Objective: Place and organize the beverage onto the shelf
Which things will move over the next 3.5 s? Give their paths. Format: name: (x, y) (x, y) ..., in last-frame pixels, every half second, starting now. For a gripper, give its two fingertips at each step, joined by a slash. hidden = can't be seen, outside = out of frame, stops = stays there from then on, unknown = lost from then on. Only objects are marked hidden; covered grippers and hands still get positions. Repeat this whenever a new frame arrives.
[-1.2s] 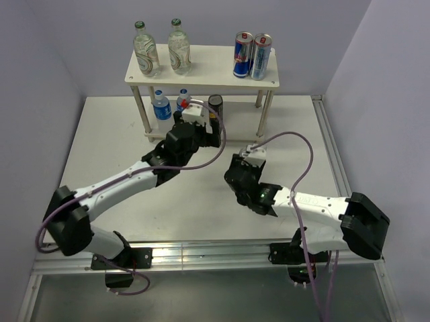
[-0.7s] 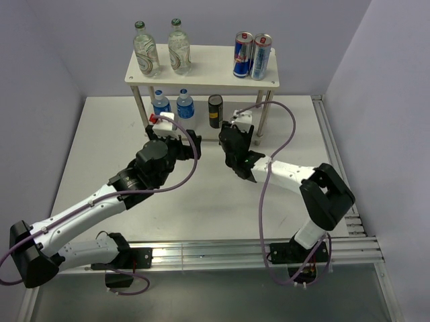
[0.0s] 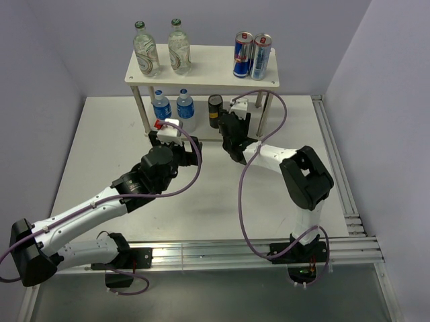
robot's left gripper: (175, 139)/(201, 143) (175, 140)/(201, 144) (176, 141)/(202, 145) (176, 141)/(202, 145) (175, 143)/(201, 147) (166, 133)/(169, 133) (130, 134)/(161, 133) (129, 133)/(159, 132)
robot's right gripper: (229, 120)/(243, 122) (230, 119)/(244, 121) (226, 117)/(246, 121) (225, 126)/(246, 128) (230, 137)/(253, 138) (271, 132)/(295, 135) (274, 137)/(300, 137) (276, 137)/(302, 138)

